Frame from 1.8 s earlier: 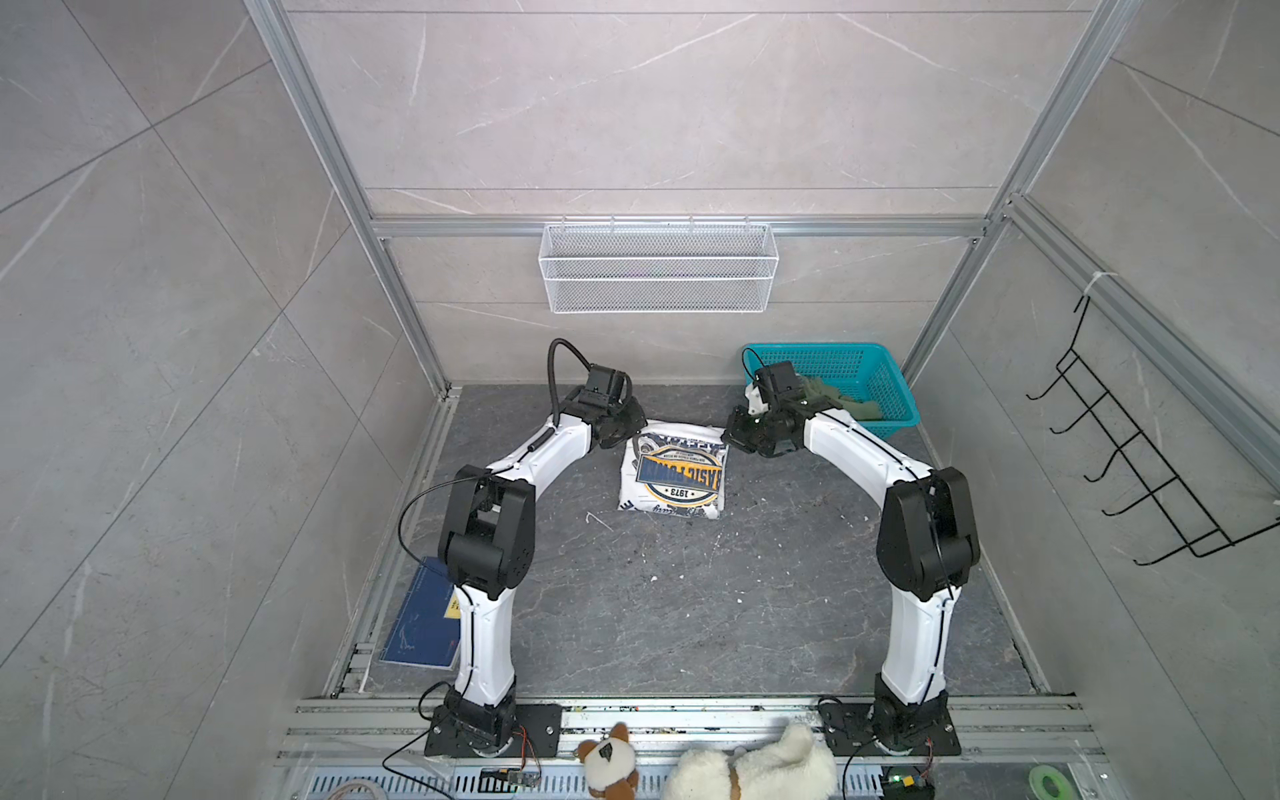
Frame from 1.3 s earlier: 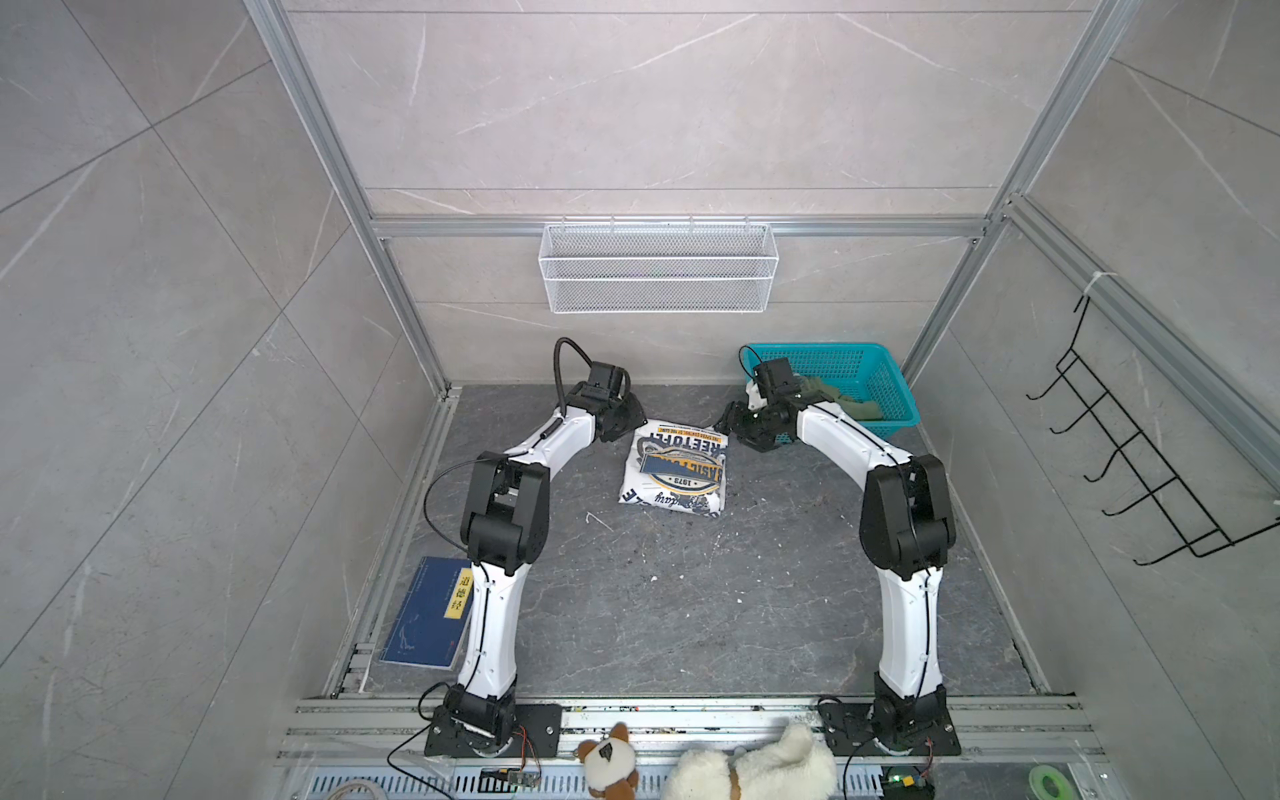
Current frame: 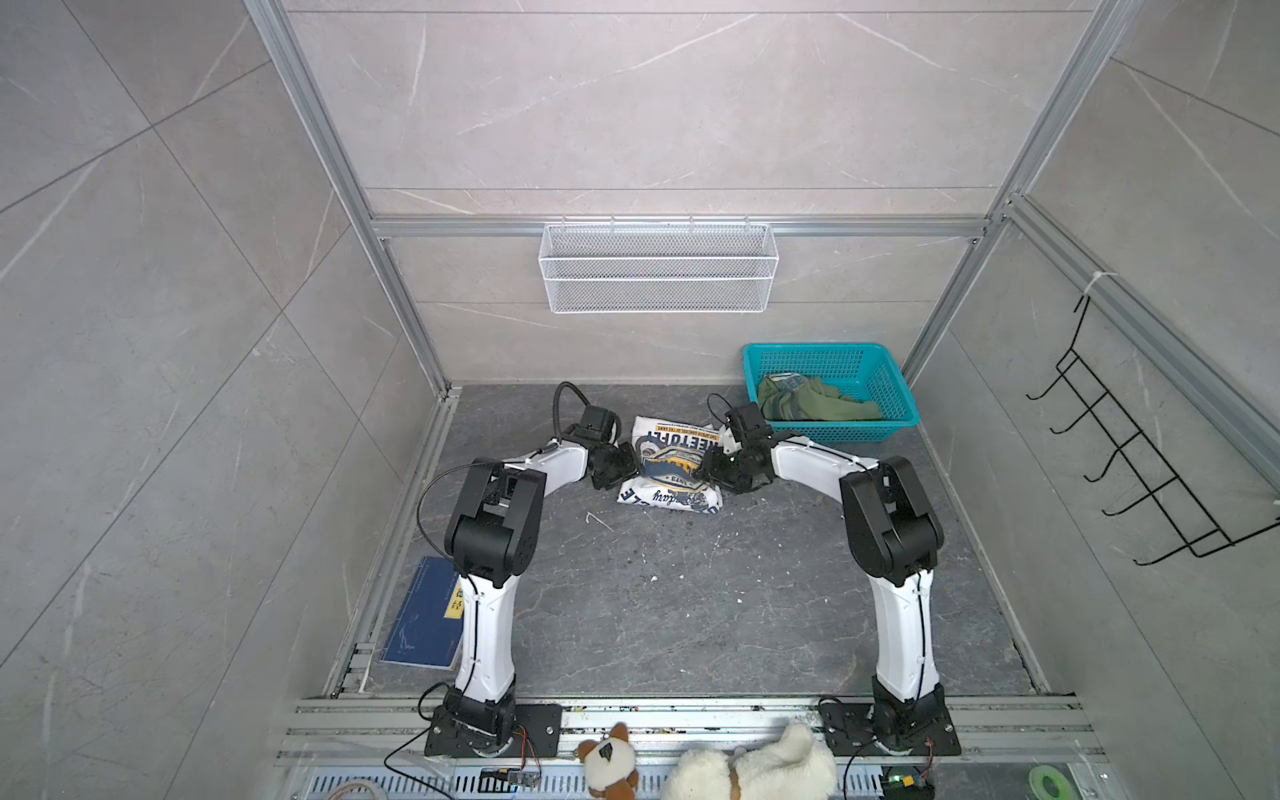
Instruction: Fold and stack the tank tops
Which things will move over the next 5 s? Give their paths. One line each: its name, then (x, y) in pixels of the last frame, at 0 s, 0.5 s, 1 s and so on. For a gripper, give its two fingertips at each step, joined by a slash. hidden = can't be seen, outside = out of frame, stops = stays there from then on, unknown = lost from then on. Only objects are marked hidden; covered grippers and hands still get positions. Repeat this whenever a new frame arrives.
white printed tank top: (672, 466) (602, 451) (583, 448) (577, 448) (561, 446) (523, 443) (500, 442) stops
robot's left gripper: (630, 472)/(645, 465) (559, 461)/(574, 451) (517, 438)/(545, 422) (613, 448)/(644, 451) (595, 446)/(613, 451) (534, 438)/(552, 441) (538, 429)/(571, 428) (537, 485)/(577, 475) (537, 489)/(576, 478) (537, 493)/(575, 482) (536, 499)/(575, 488)
robot's right gripper: (694, 476)/(713, 483) (631, 461)/(648, 466) (630, 447)/(659, 454) (721, 474)/(756, 479) (754, 509)/(791, 512) (769, 521)/(808, 524) (793, 463)/(838, 470) (795, 404)/(841, 408) (793, 399)/(834, 400) (801, 392)/(825, 392) (800, 398)/(802, 398)

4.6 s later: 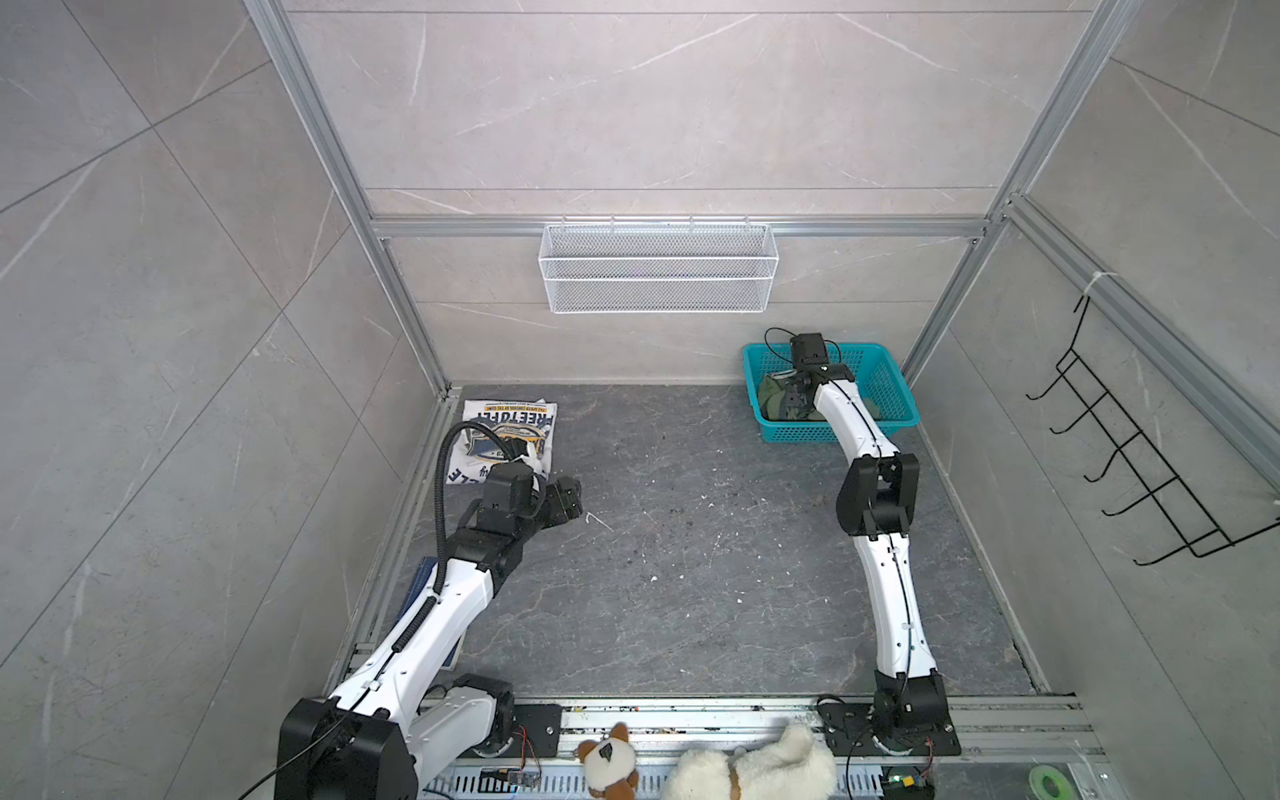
green tank top: (808, 400) (812, 400) (816, 396) (792, 426) (748, 480) (711, 526) (715, 527) (720, 528) (717, 526) (710, 539) (702, 556)
robot's left gripper: (537, 493)/(575, 482) (536, 501)/(574, 490) (537, 504)/(575, 493) (537, 508)/(575, 497) (543, 509)/(579, 498) (561, 534)/(597, 522) (653, 524)/(689, 524) (665, 518)/(675, 518) (650, 525)/(651, 525) (564, 496)/(565, 496) (525, 499)/(527, 498)
robot's right gripper: (803, 395)/(819, 395) (797, 394)/(799, 394) (812, 371)/(814, 372) (791, 383)/(794, 384) (757, 334)/(761, 334) (712, 508)/(751, 497) (767, 514)/(805, 520) (750, 522)/(784, 525) (723, 535)/(742, 531) (825, 474)/(826, 474) (791, 496)/(807, 496)

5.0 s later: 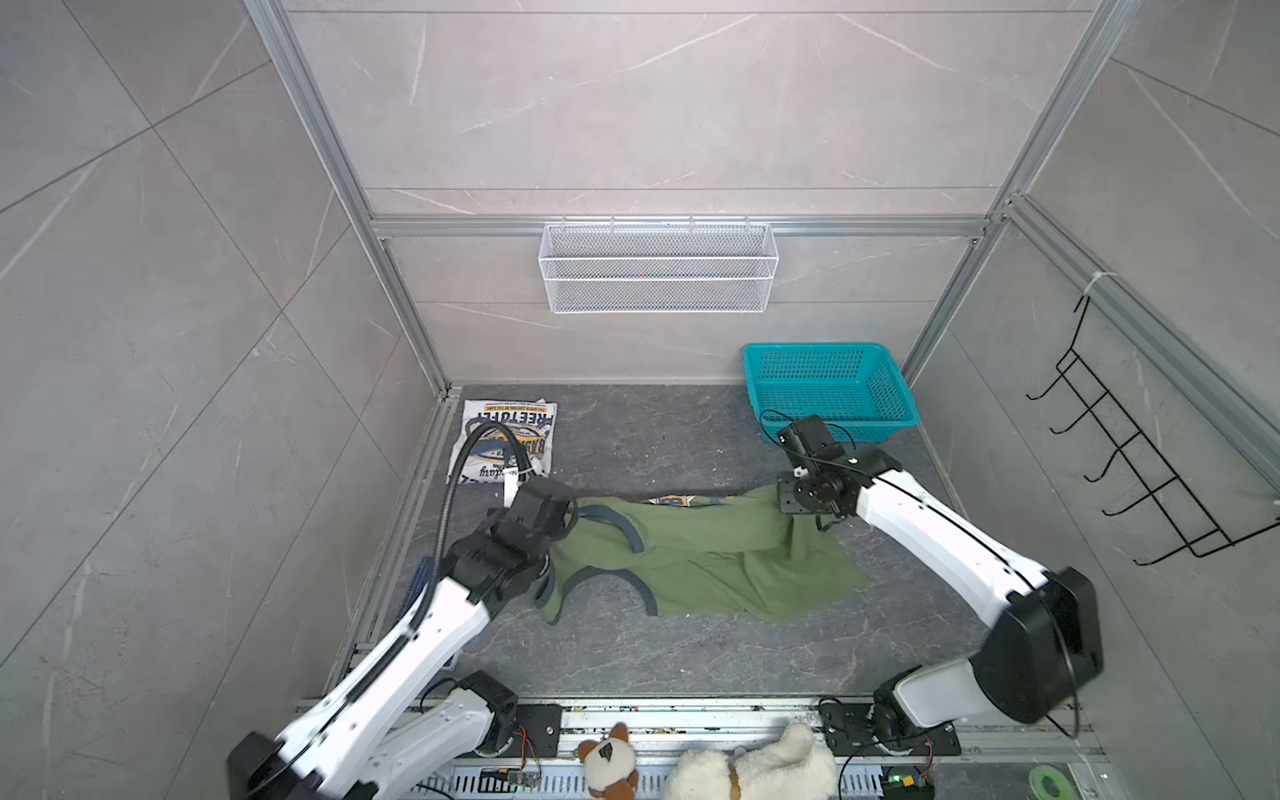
green tank top: (702, 556) (699, 555) (698, 554) (703, 550) (707, 547) (714, 547) (718, 548) (718, 548) (717, 545) (714, 531) (712, 536)
robot's left gripper: (525, 499)/(527, 498) (529, 488)/(537, 485) (582, 506)/(615, 502) (612, 529)/(640, 524) (621, 538)/(648, 534) (627, 539)/(646, 535) (639, 530)/(658, 527) (650, 529)/(652, 528) (651, 517)/(653, 517) (626, 474)/(628, 474) (542, 466)/(543, 467)
robot's right gripper: (791, 496)/(807, 496) (782, 511)/(812, 513) (776, 537)/(804, 541) (789, 471)/(791, 472) (798, 471)/(818, 475) (836, 483)/(864, 498) (834, 495)/(861, 514) (842, 511)/(867, 533) (832, 519)/(841, 529) (872, 477)/(873, 478) (969, 449)/(970, 449)

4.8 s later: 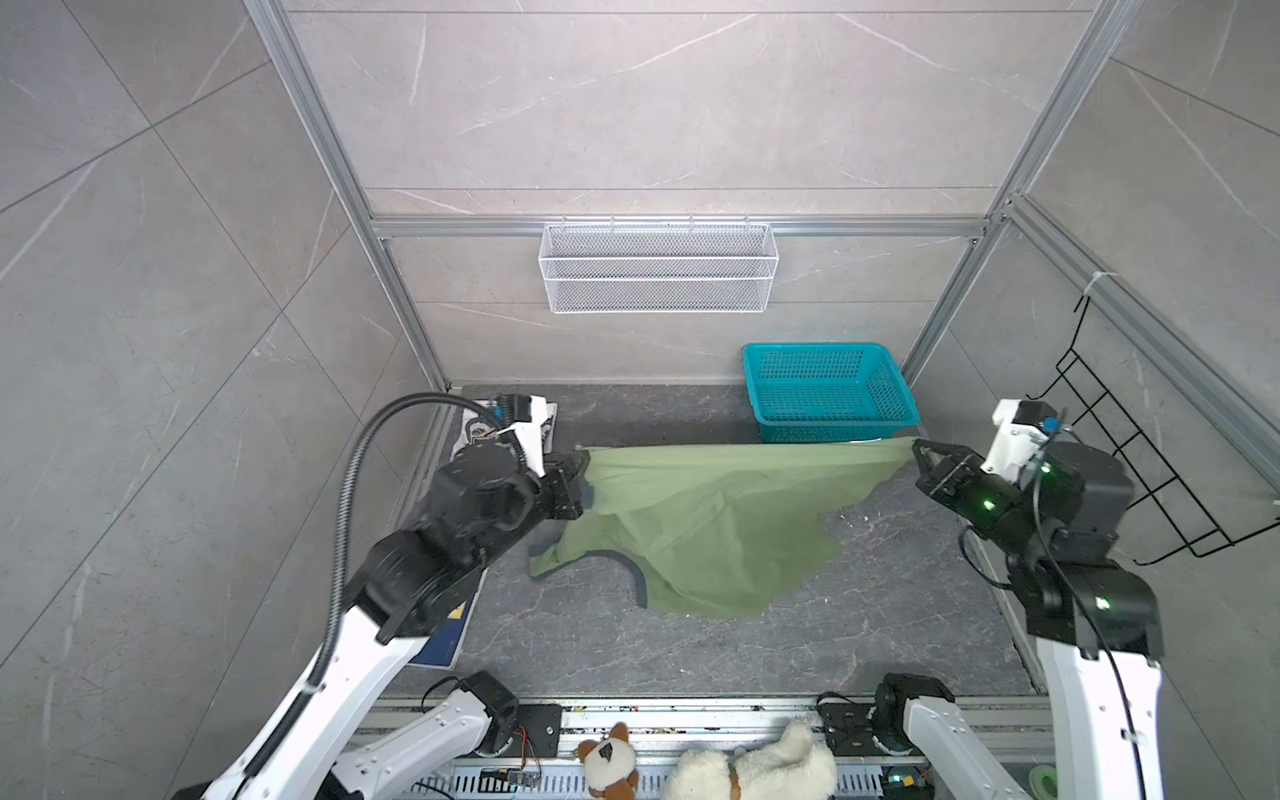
green tank top: (712, 522) (711, 557) (710, 593) (705, 595) (704, 596) (704, 596) (702, 585) (702, 581) (710, 577) stops
robot's left gripper: (577, 454)/(578, 454) (516, 485)/(517, 486) (625, 474)/(627, 474) (616, 451)/(648, 451) (658, 480)/(681, 482) (647, 487)/(668, 487) (635, 470)/(656, 470) (647, 467)/(674, 469) (663, 487)/(692, 489) (575, 481)/(607, 473) (562, 496)/(589, 488)
robot's right gripper: (917, 444)/(918, 445) (1051, 487)/(1052, 488) (867, 465)/(868, 465) (832, 460)/(858, 476) (793, 490)/(814, 499) (775, 496)/(791, 502) (782, 467)/(797, 471) (780, 494)/(799, 501) (815, 496)/(833, 509) (837, 500)/(854, 515) (807, 500)/(827, 513)

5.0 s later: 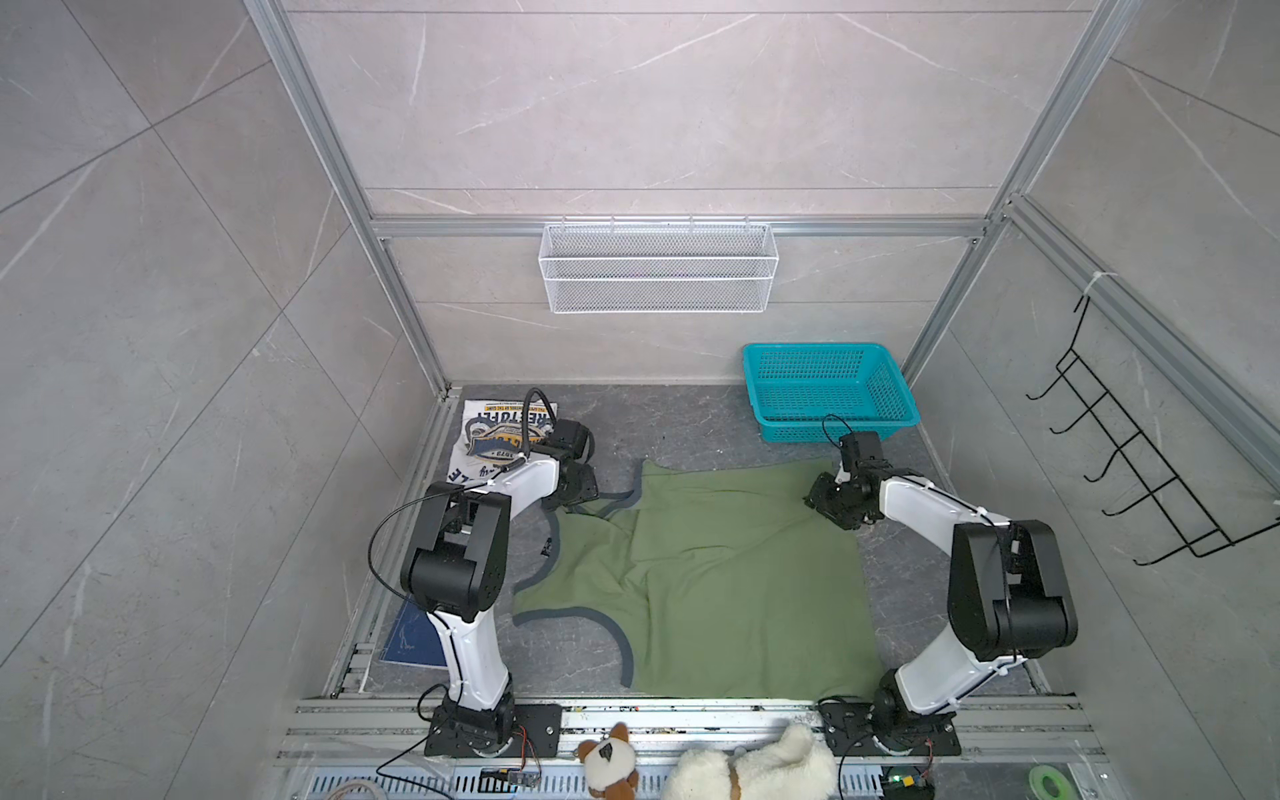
robot's left gripper: (562, 496)/(589, 488) (568, 489)/(571, 489) (523, 482)/(524, 482) (519, 484)/(539, 476) (625, 446)/(652, 445) (629, 461)/(655, 464) (636, 460)/(651, 461) (647, 462)/(651, 462) (646, 466)/(647, 466) (645, 445)/(646, 445) (647, 453)/(649, 453)
robot's right gripper: (807, 500)/(827, 513) (806, 511)/(826, 524) (811, 506)/(832, 519) (819, 494)/(840, 507) (831, 468)/(853, 483) (825, 466)/(847, 484) (820, 457)/(838, 474) (818, 464)/(824, 471) (825, 473)/(826, 473) (841, 459)/(842, 459) (850, 453)/(851, 453)

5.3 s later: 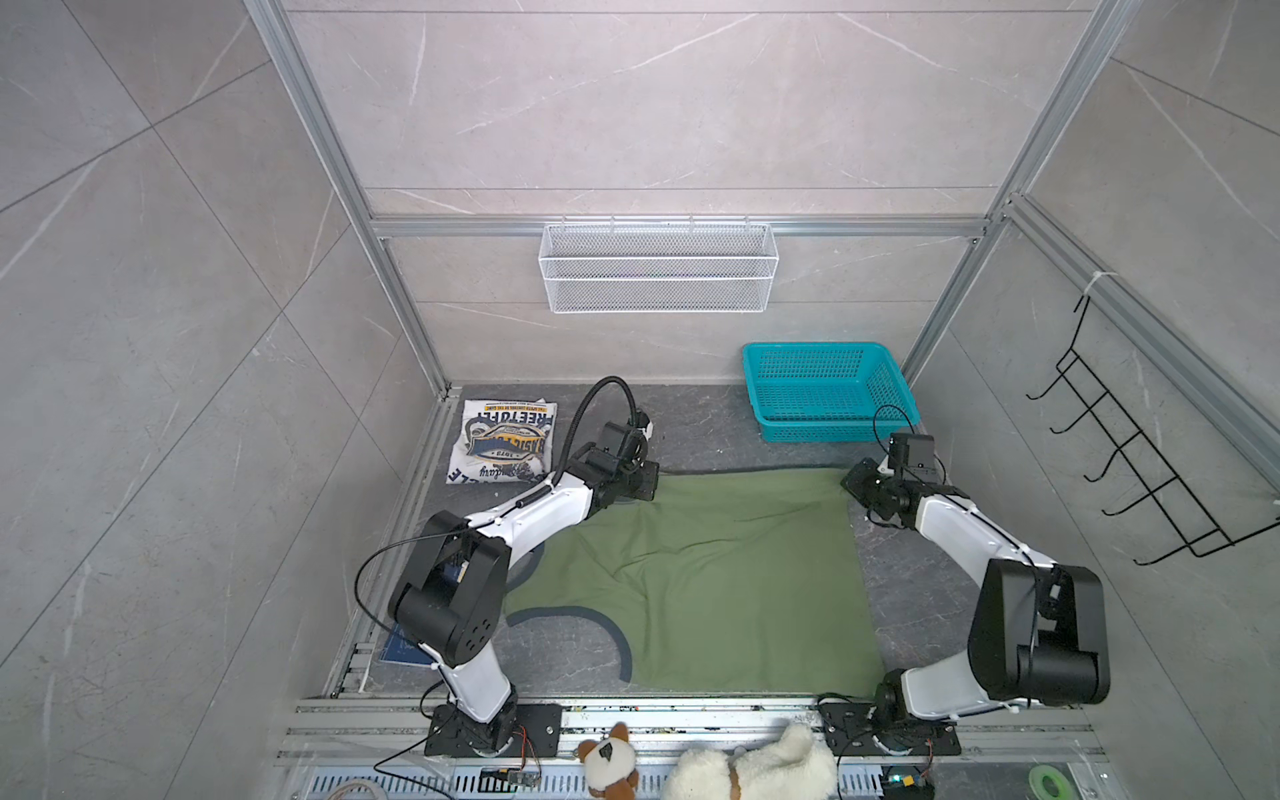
robot's left gripper: (649, 470)/(651, 470) (648, 519)/(649, 520) (634, 531)/(651, 535) (652, 498)/(674, 501) (648, 533)/(670, 534) (656, 506)/(687, 504) (551, 490)/(579, 476) (552, 486)/(569, 476) (557, 482)/(557, 481) (540, 488)/(543, 486) (621, 475)/(640, 470)
robot's right gripper: (851, 482)/(851, 482) (862, 526)/(862, 526) (865, 533)/(888, 557) (826, 509)/(849, 528) (812, 516)/(830, 534) (853, 505)/(871, 526) (833, 494)/(853, 512) (825, 504)/(846, 521) (817, 507)/(837, 524) (832, 501)/(851, 520) (790, 489)/(810, 504)

